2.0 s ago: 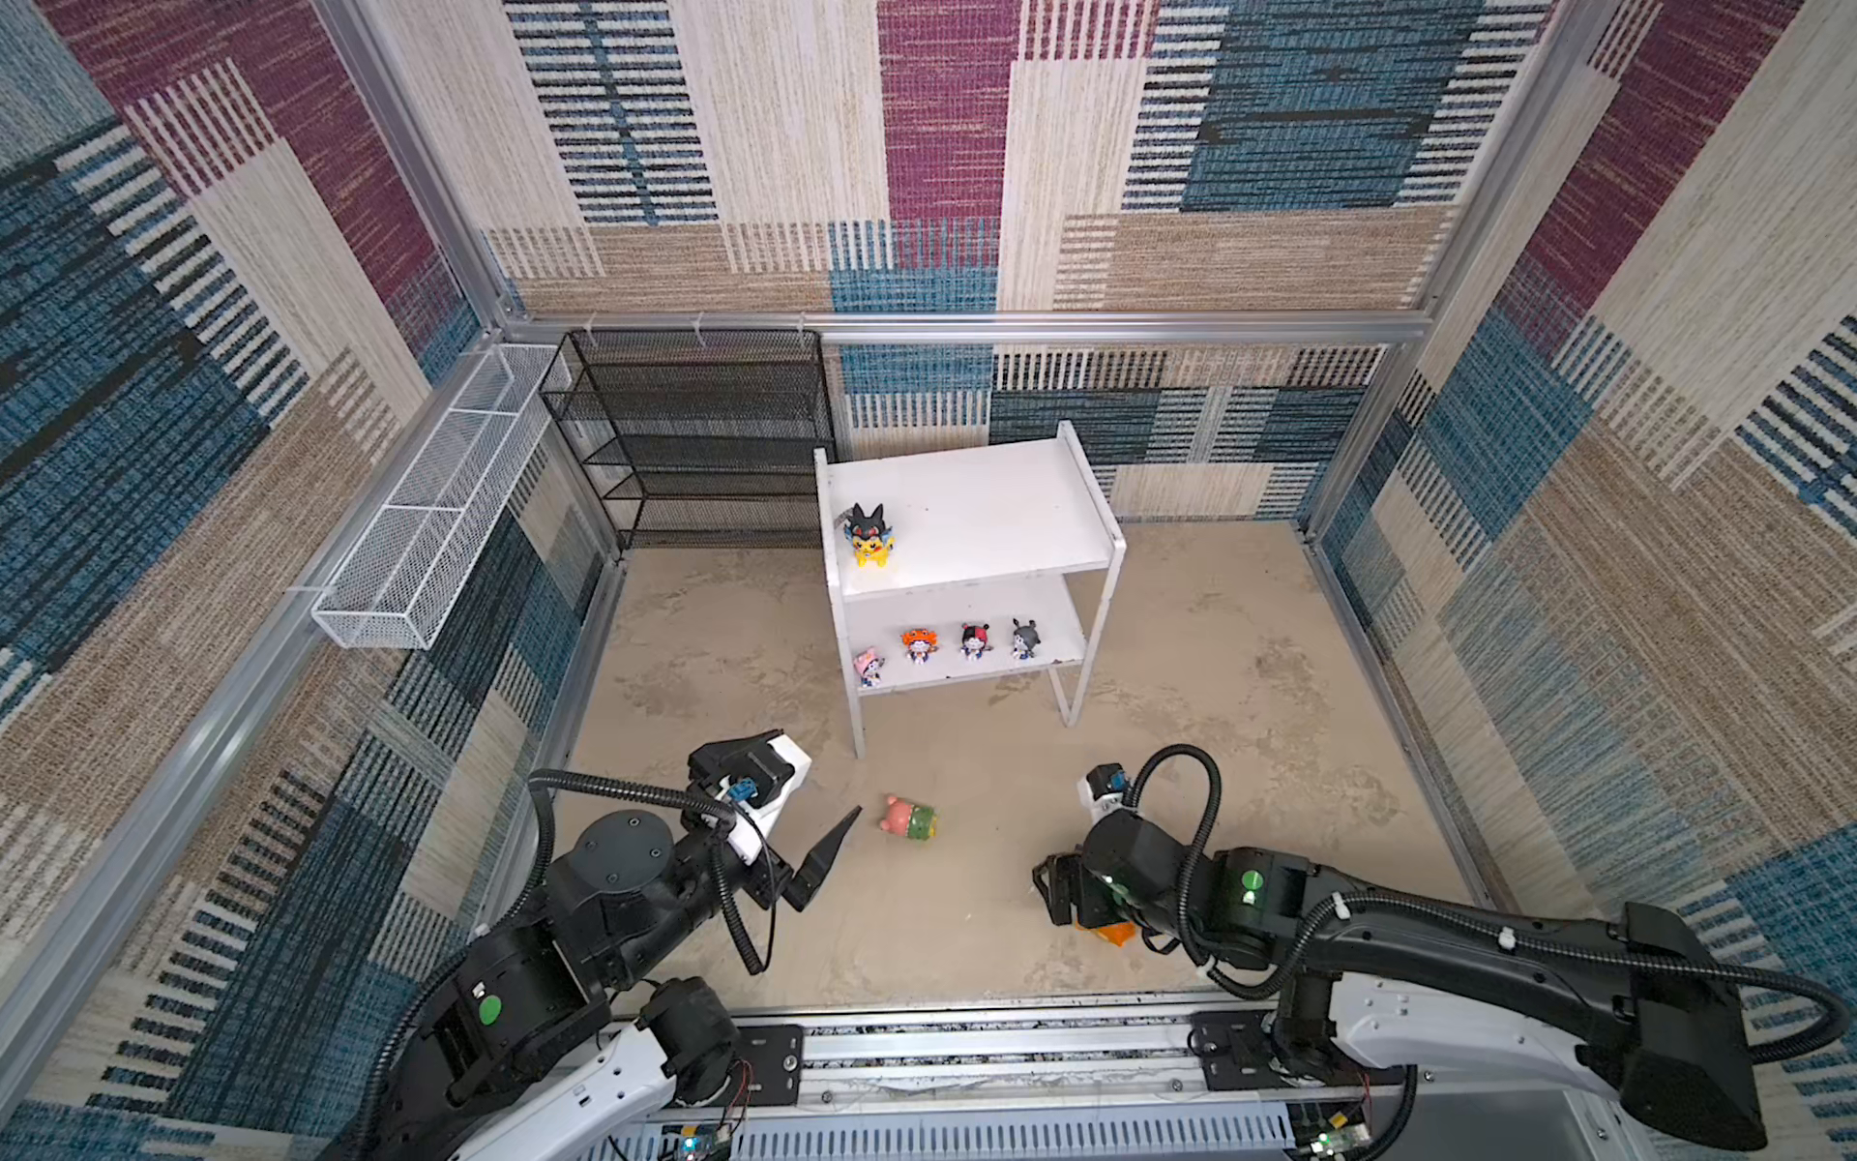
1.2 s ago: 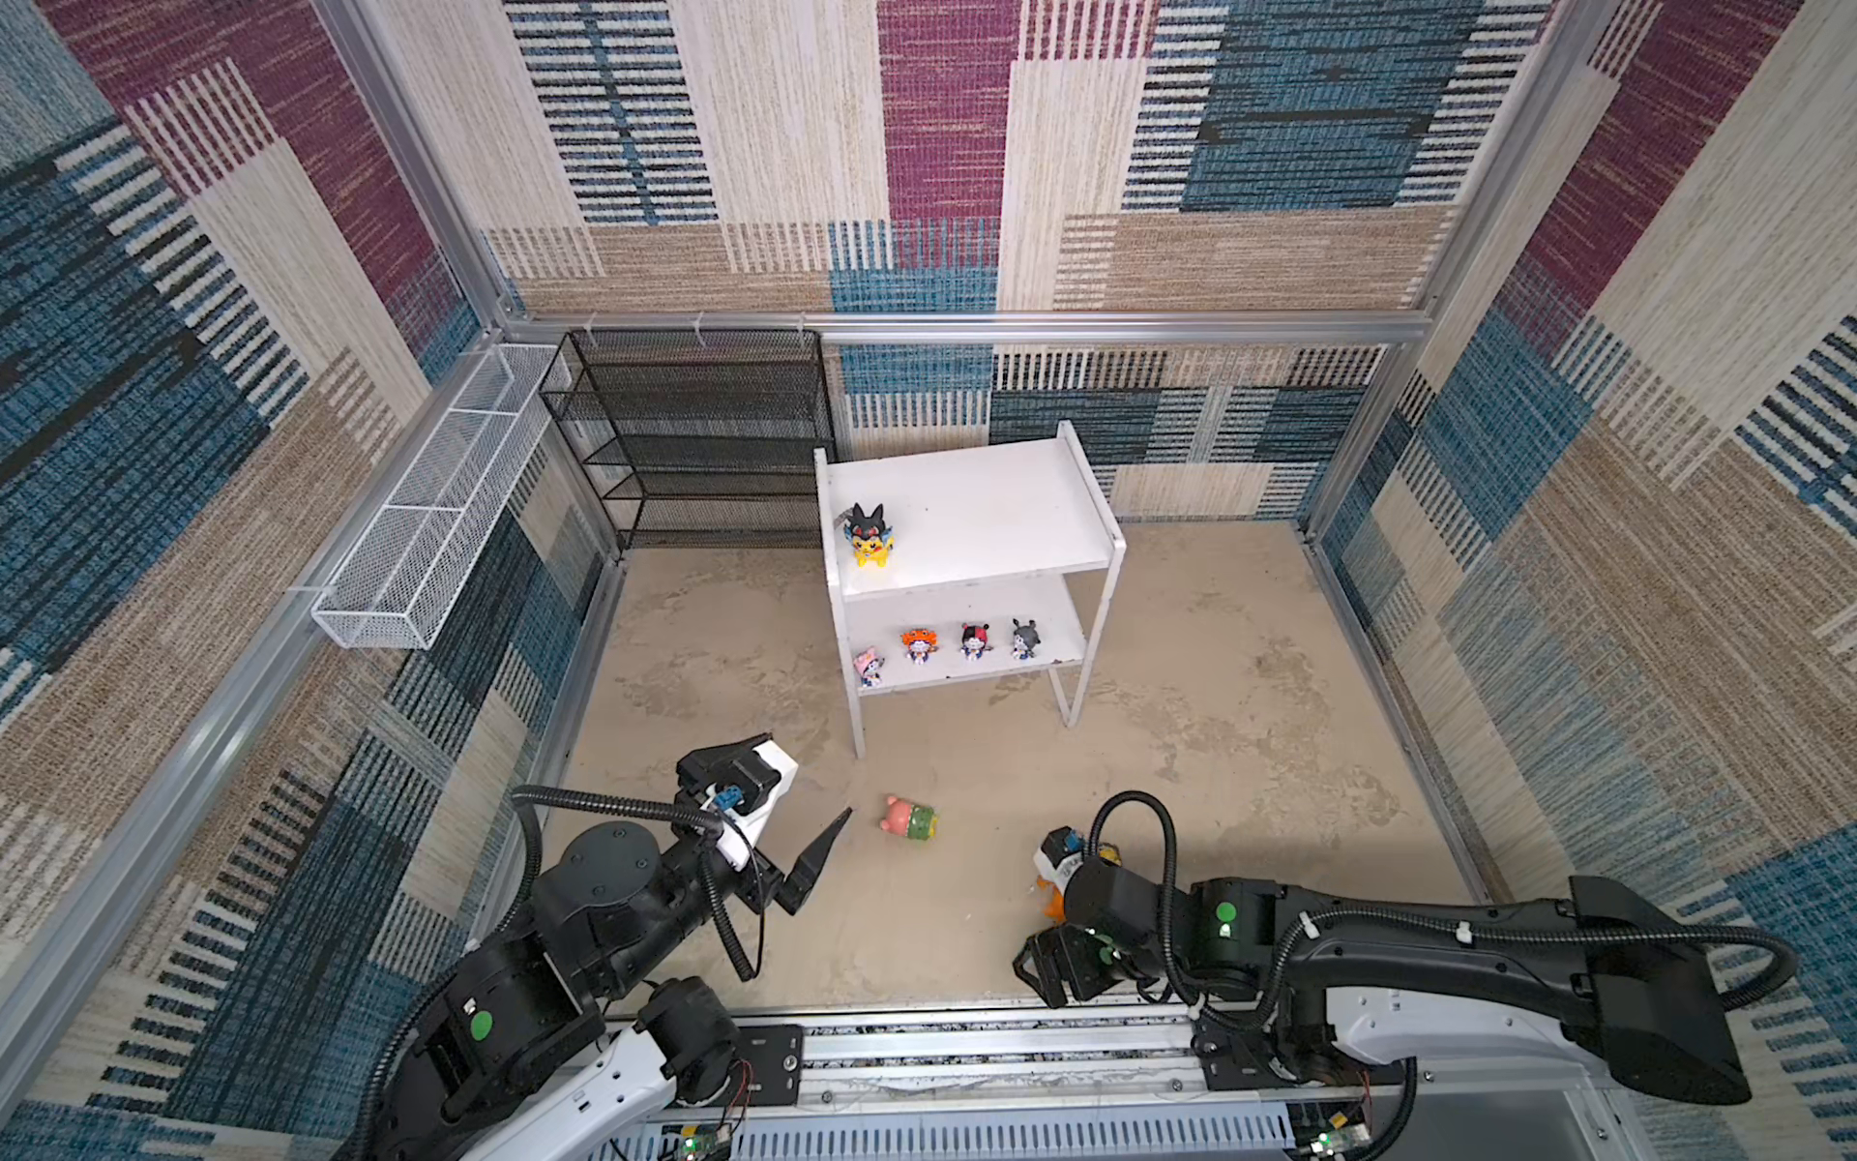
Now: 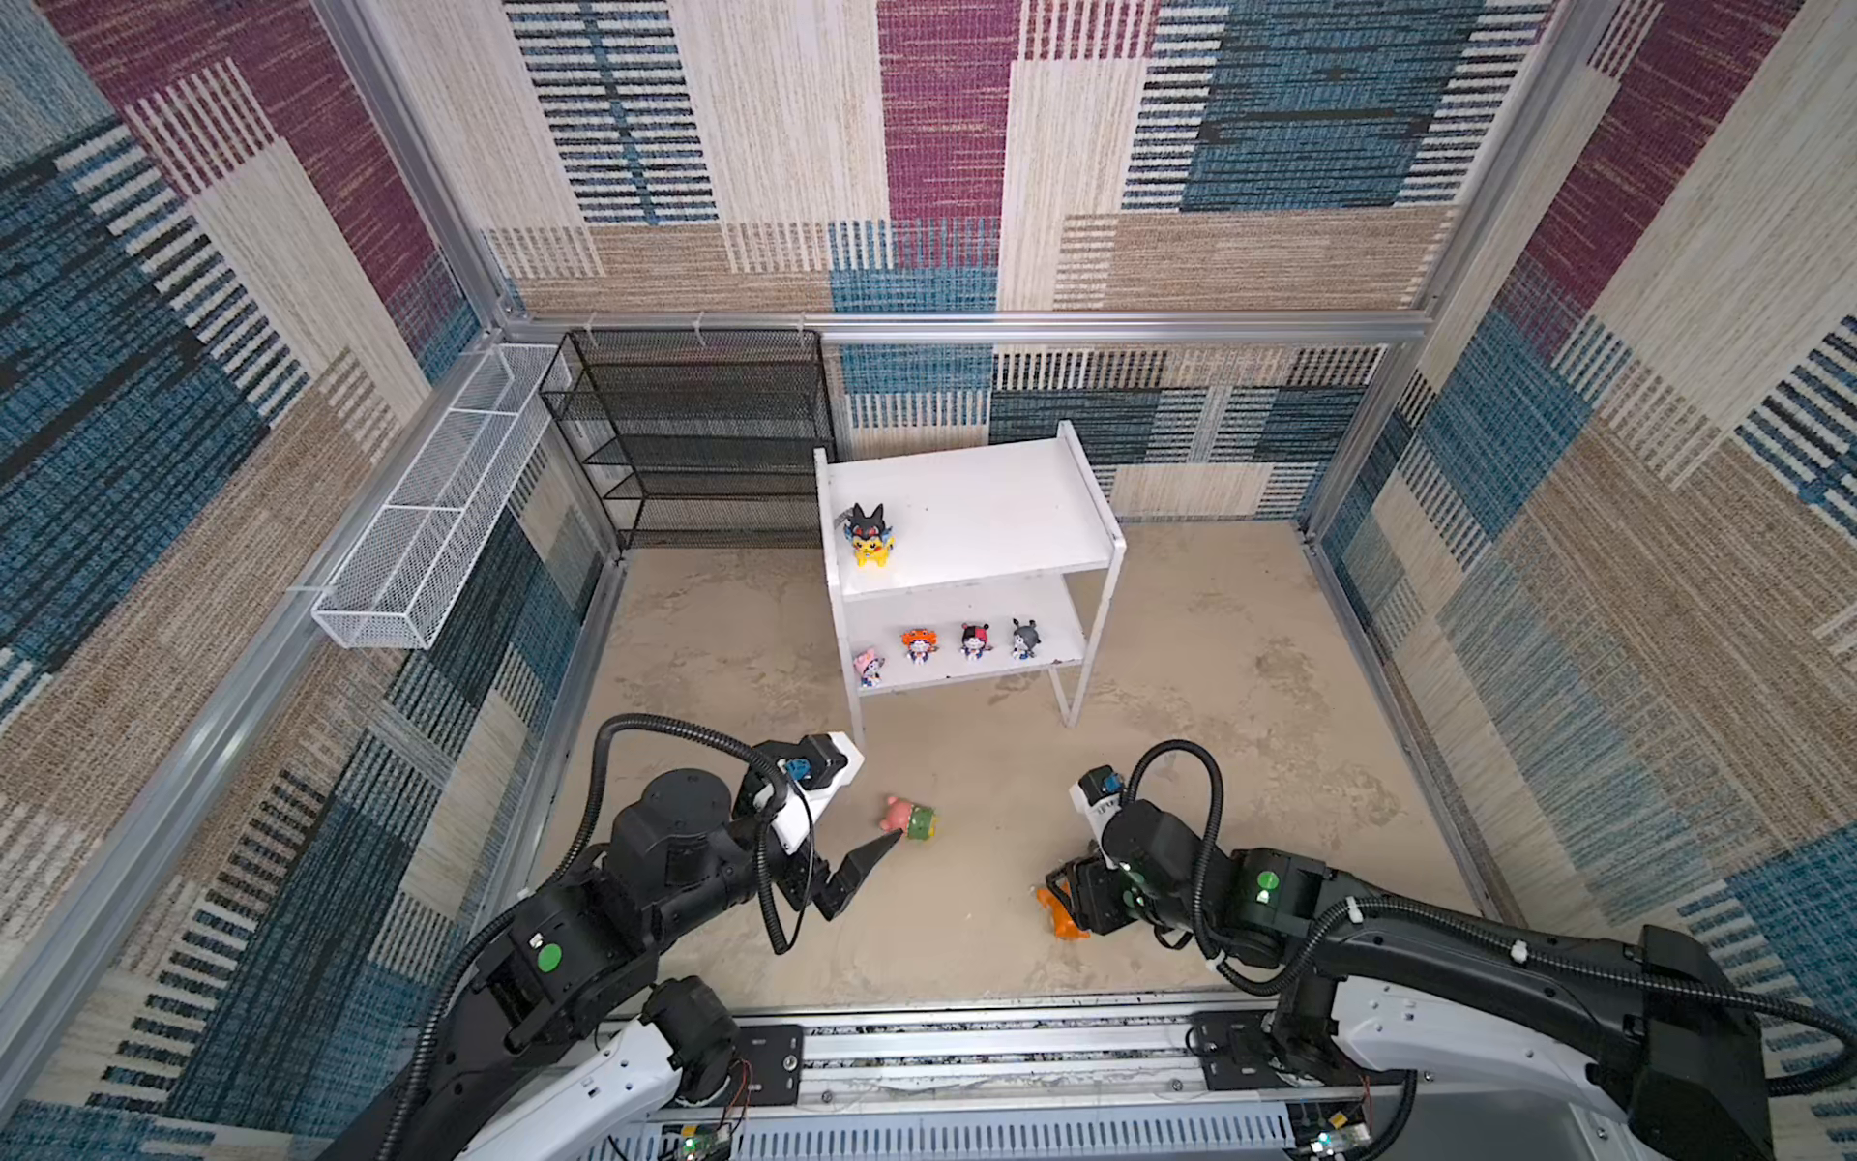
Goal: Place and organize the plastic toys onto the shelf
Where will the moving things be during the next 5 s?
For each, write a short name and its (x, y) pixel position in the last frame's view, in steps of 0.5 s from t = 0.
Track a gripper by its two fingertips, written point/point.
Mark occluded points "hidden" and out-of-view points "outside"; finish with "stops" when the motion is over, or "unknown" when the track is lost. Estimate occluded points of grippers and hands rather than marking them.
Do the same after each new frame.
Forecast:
robot's left gripper: (834, 753)/(896, 832) (839, 756)/(899, 837) (848, 760)/(906, 841) (918, 811)/(968, 900) (909, 799)/(965, 888) (908, 799)/(964, 888) (904, 796)/(962, 883) (934, 828)/(983, 915) stops
robot's right gripper: (1049, 883)/(1088, 868) (1056, 871)/(1078, 862) (1048, 838)/(1056, 835) (1035, 827)/(1042, 823) (1031, 865)/(1038, 861) (1019, 852)/(1028, 847) (1008, 839)/(1023, 832) (1027, 826)/(1072, 804) (1038, 898)/(1082, 874) (1045, 894)/(1066, 883) (1043, 879)/(1057, 871)

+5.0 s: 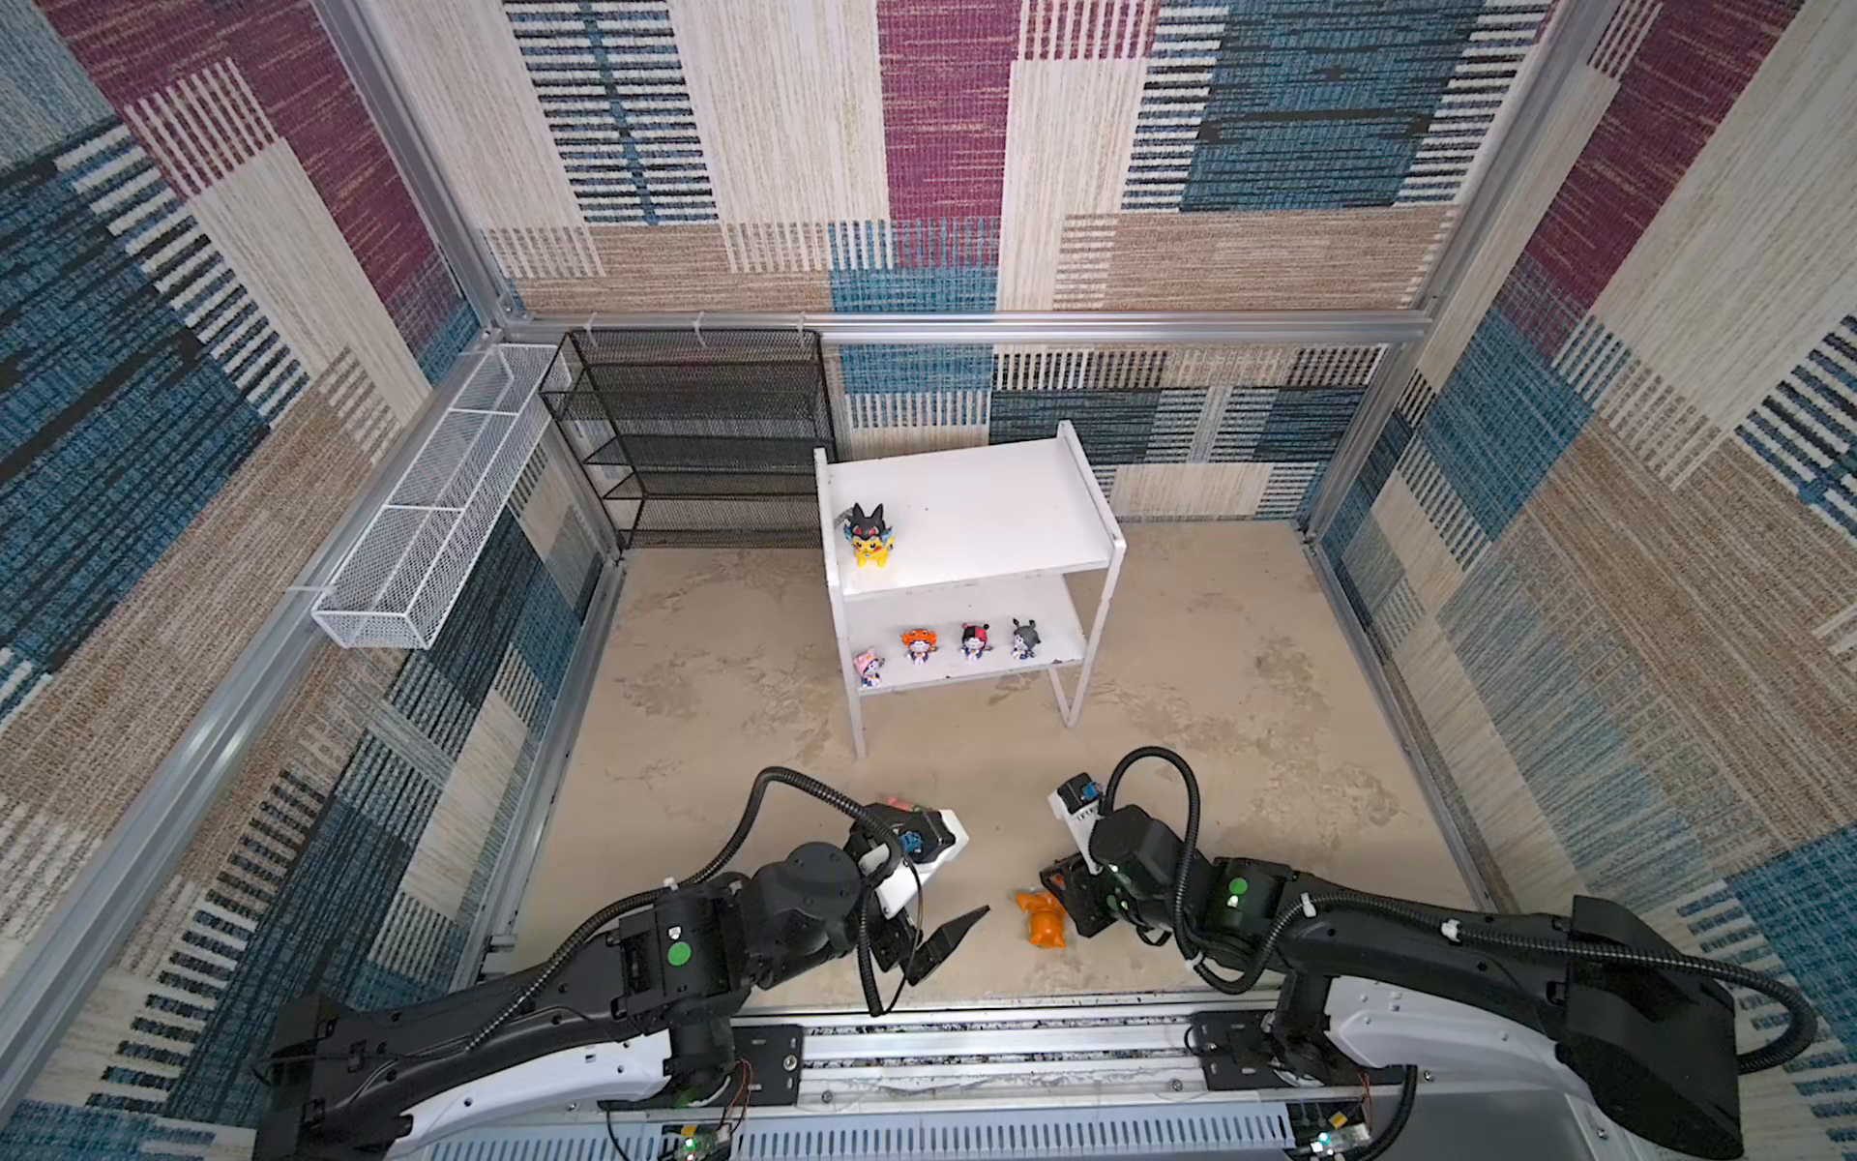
orange dragon-like toy figure: (1042, 917) (1038, 900) (1034, 909) (1039, 935) (1039, 937) (1035, 935) (1013, 902) (988, 863) (984, 853) stops
robot's left gripper: (931, 820)/(983, 908) (936, 833)/(985, 920) (979, 887)/(1003, 986) (1006, 917)/(1012, 953) (1009, 924)/(1010, 930) (1011, 931)/(1012, 934) (973, 885)/(975, 888) (944, 853)/(945, 856) (944, 847)/(945, 850) stops
robot's right gripper: (1043, 879)/(1057, 871) (1032, 847)/(1036, 845) (1017, 867)/(1021, 865) (1015, 894)/(1018, 892) (1013, 899)/(1015, 897) (1001, 903)/(1014, 893) (1020, 823)/(1044, 788) (1027, 847)/(1033, 767) (987, 901)/(975, 810) (977, 893)/(969, 834) (971, 894)/(965, 824)

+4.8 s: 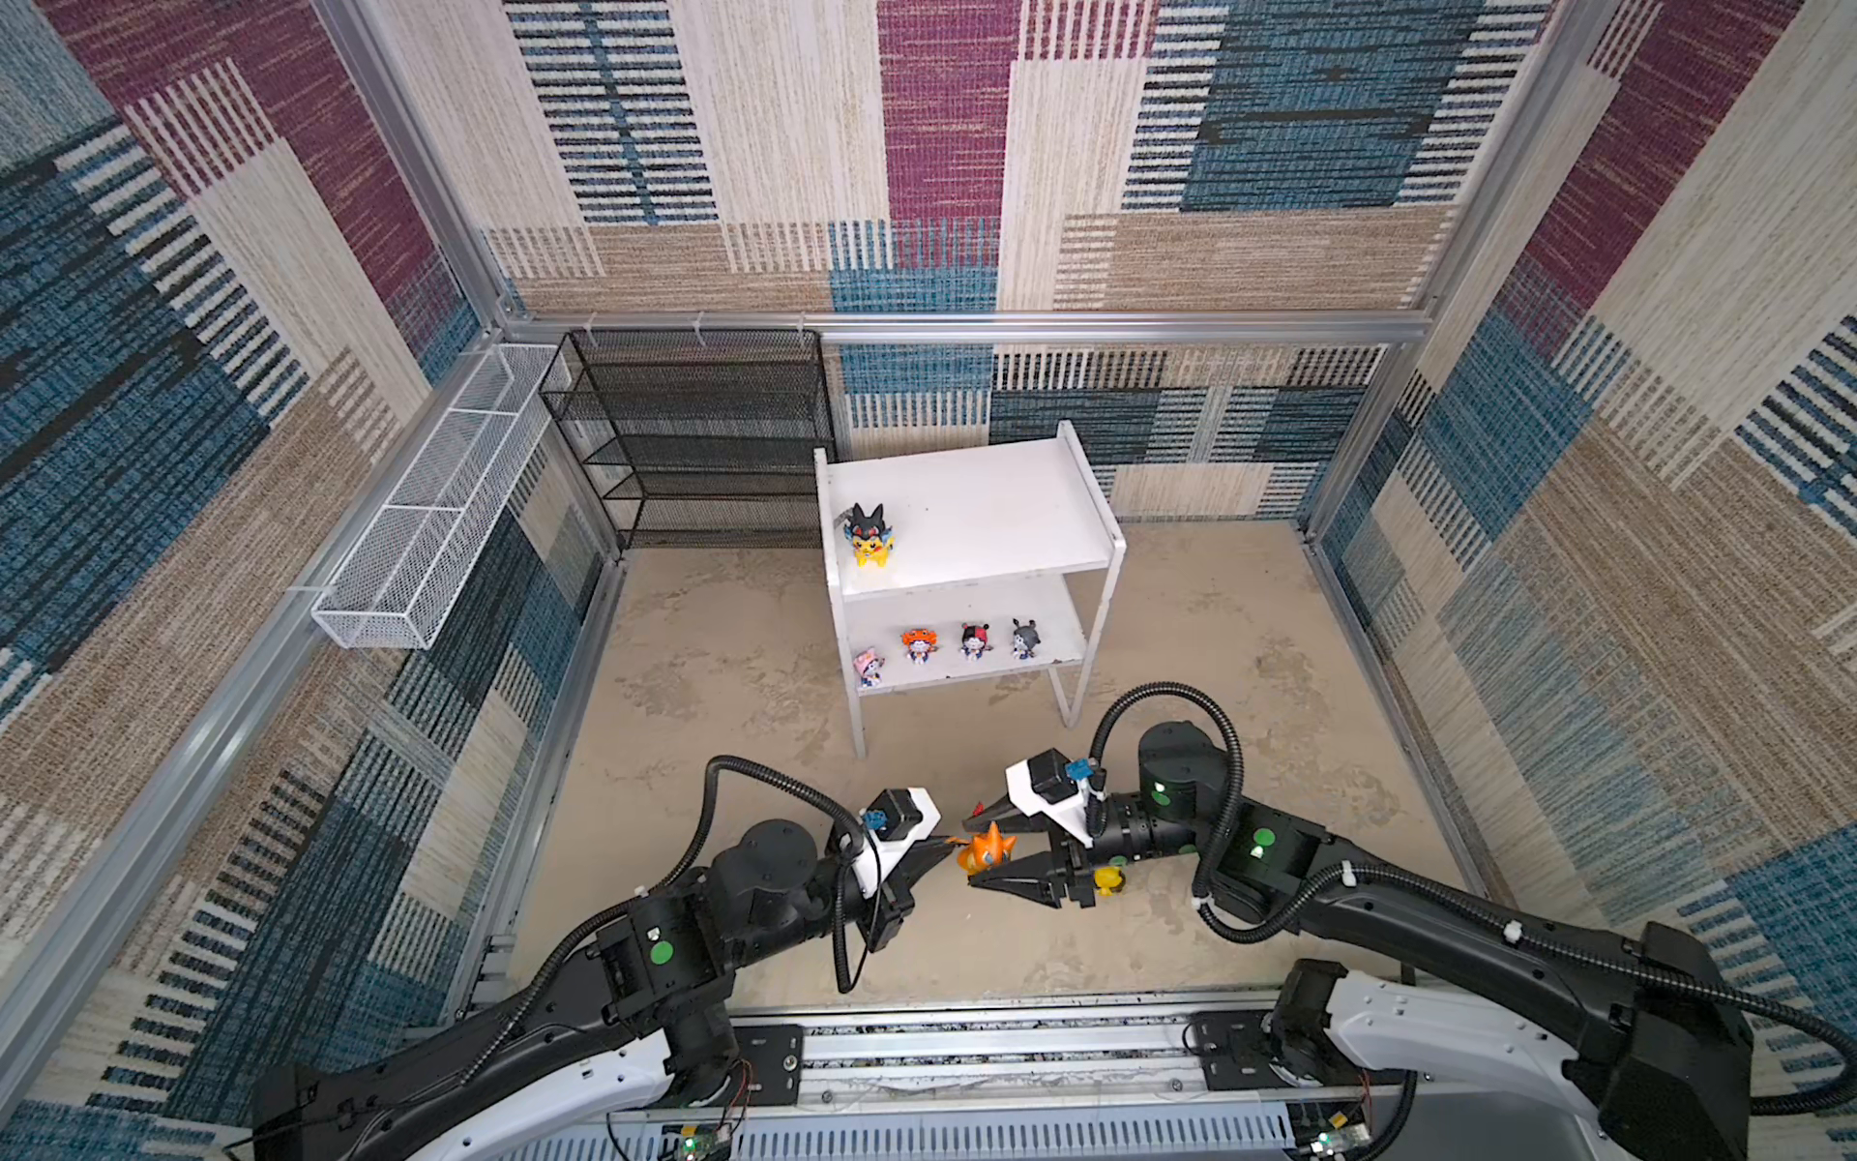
orange dragon-like toy figure: (986, 848) (988, 842) (985, 825) (984, 723) (972, 580) (947, 529) stops
robot's left gripper: (948, 842)/(950, 845) (948, 837)/(950, 840) (949, 837)/(951, 840) (894, 761)/(955, 845) (858, 768)/(916, 859) (843, 746)/(906, 836) (807, 659)/(895, 729) stops
robot's right gripper: (970, 882)/(965, 830) (973, 884)/(970, 828) (975, 869)/(973, 833) (966, 752)/(970, 716) (963, 595)/(970, 566) (931, 553)/(937, 526) (922, 540)/(929, 514) (918, 541)/(922, 515) (918, 547)/(922, 517) (919, 544)/(925, 504) (930, 537)/(945, 475)

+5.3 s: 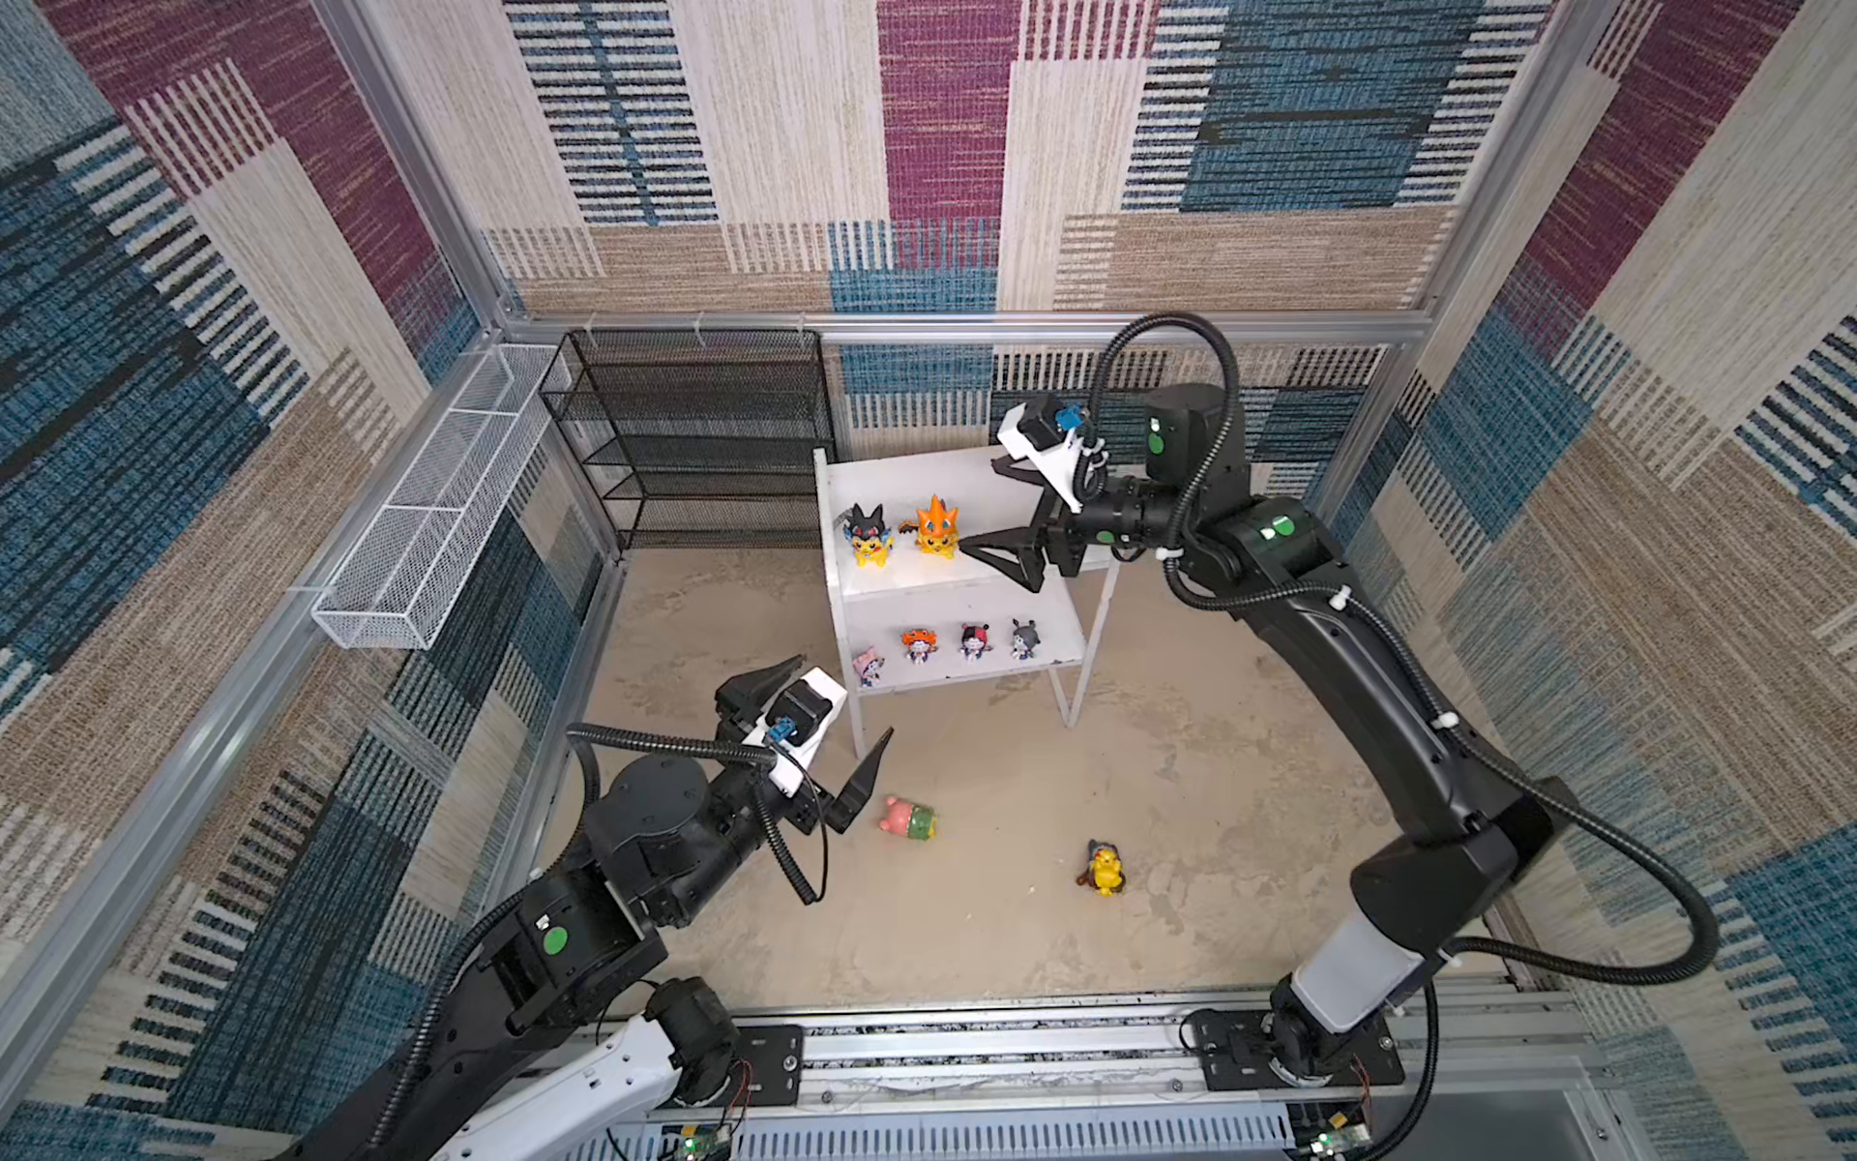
yellow toy figure with blue hat: (1103, 865) (1103, 865) (1103, 865) hidden hidden (1035, 847) (999, 829) (984, 821) (985, 816) (973, 818) (954, 816)
robot's left gripper: (803, 661)/(888, 729) (794, 664)/(880, 733) (794, 669)/(879, 739) (790, 676)/(875, 748) (787, 681)/(872, 753) (830, 705)/(902, 784) (894, 791)/(948, 847) (898, 784)/(955, 818) (914, 781)/(959, 798) (944, 785)/(954, 789) (944, 789)/(947, 791)
robot's right gripper: (963, 543)/(995, 470) (1073, 668)/(1131, 615) (1086, 778)/(1153, 767) (1085, 871)/(1150, 879) (1078, 869)/(1105, 870) (1016, 865)/(1034, 845) (985, 852)/(997, 820) (969, 845)/(983, 812) (969, 834)/(985, 801) (951, 833)/(971, 801) (917, 841)/(964, 774)

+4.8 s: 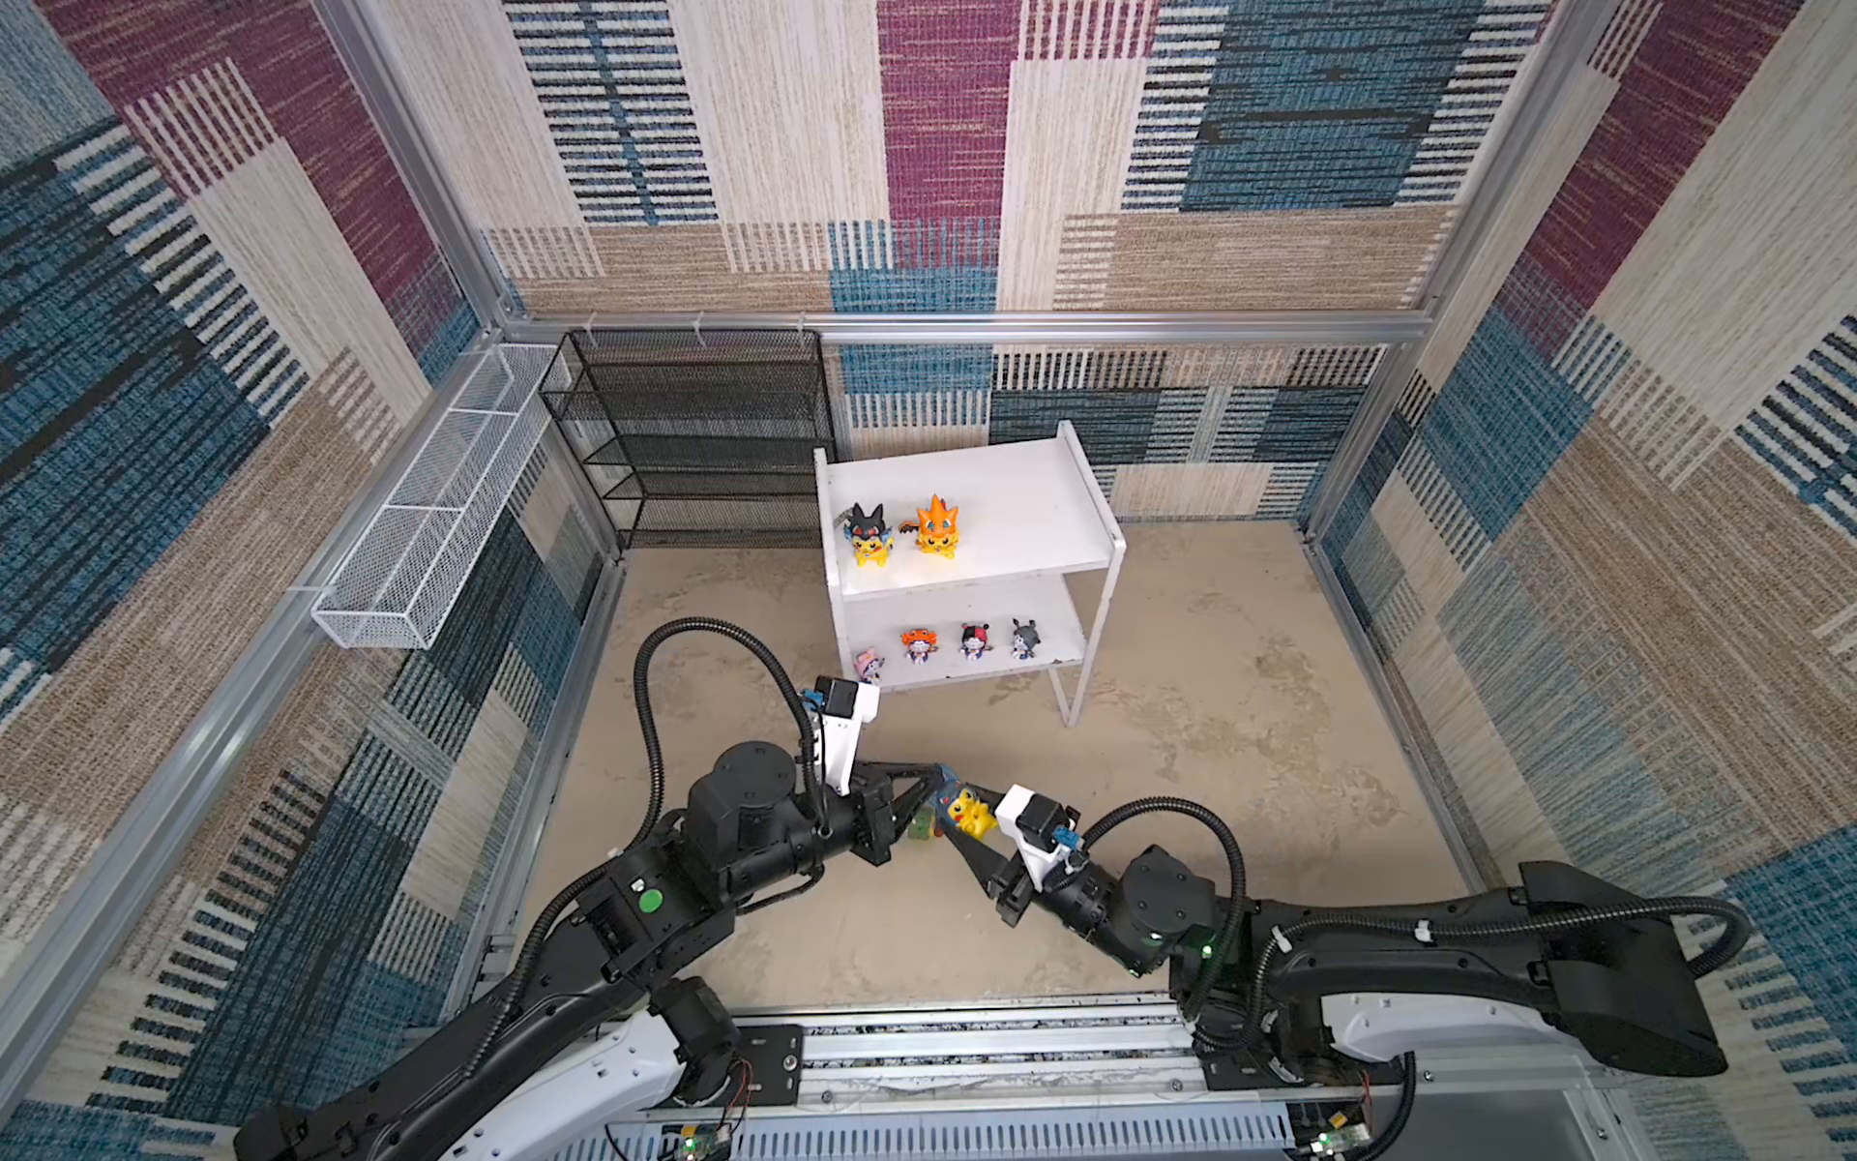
yellow toy figure with blue hat: (963, 807) (936, 834) (934, 891) (924, 897) (915, 891) (909, 880) (910, 870) (913, 858) (916, 846) (952, 746) (992, 597)
robot's left gripper: (939, 776)/(943, 778) (925, 786)/(929, 790) (937, 847)/(938, 852) (934, 869)/(935, 875) (923, 849)/(925, 855) (916, 839)/(918, 845) (918, 838)/(920, 843) (914, 837)/(916, 842) (907, 821)/(915, 843) (866, 772)/(909, 867) (883, 753)/(926, 858)
robot's right gripper: (942, 822)/(966, 790) (907, 871)/(942, 778) (975, 917)/(967, 817) (941, 915)/(924, 846) (928, 916)/(909, 858) (916, 909)/(900, 857) (908, 900)/(891, 846) (897, 903)/(883, 853) (893, 887)/(884, 847) (932, 772)/(933, 732) (978, 595)/(986, 556)

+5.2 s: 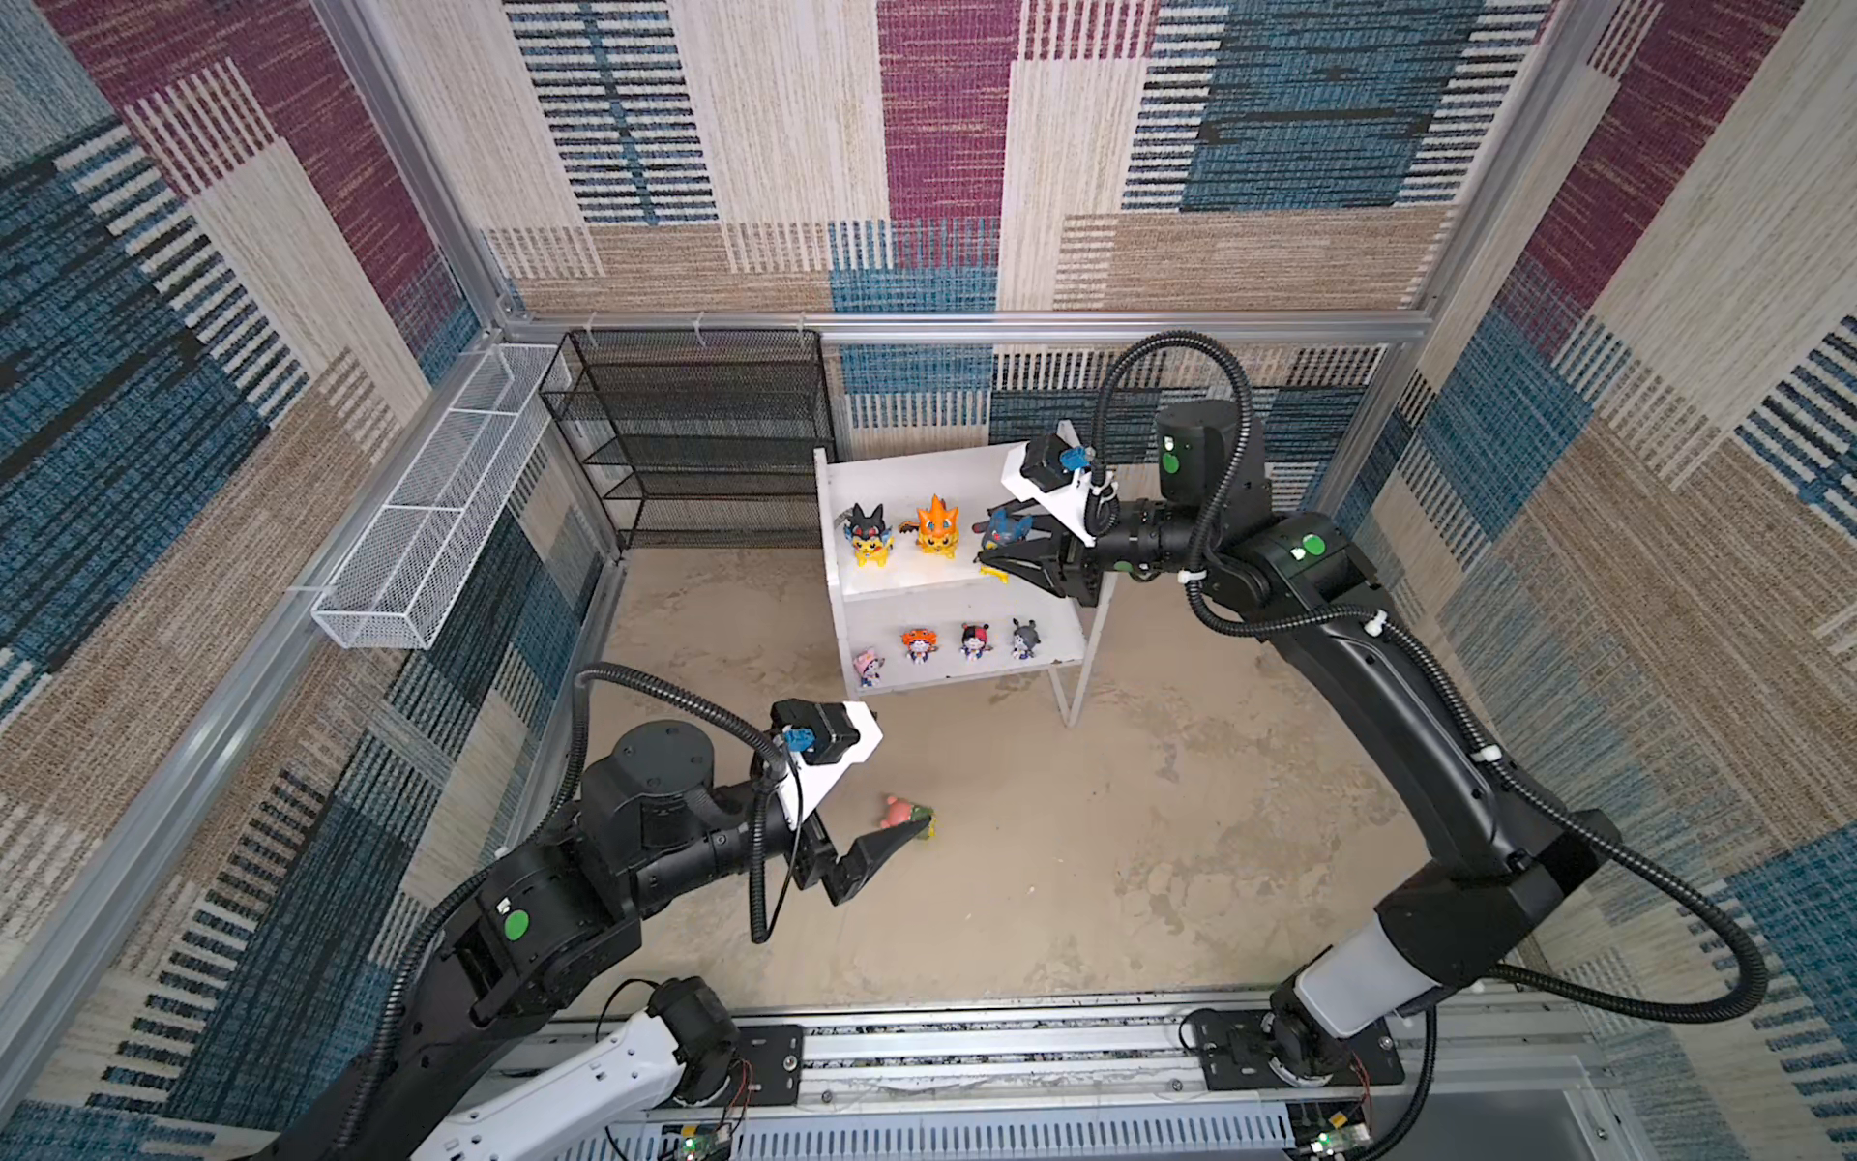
robot's left gripper: (873, 720)/(926, 818) (836, 644)/(913, 728) (827, 651)/(905, 735) (825, 659)/(902, 742) stops
robot's right gripper: (981, 556)/(990, 519) (979, 535)/(989, 503) (985, 538)/(995, 506) (982, 532)/(994, 498) (978, 527)/(993, 486) (978, 526)/(991, 489) (984, 519)/(994, 493) (995, 522)/(1007, 491) (1024, 563)/(1051, 500) stops

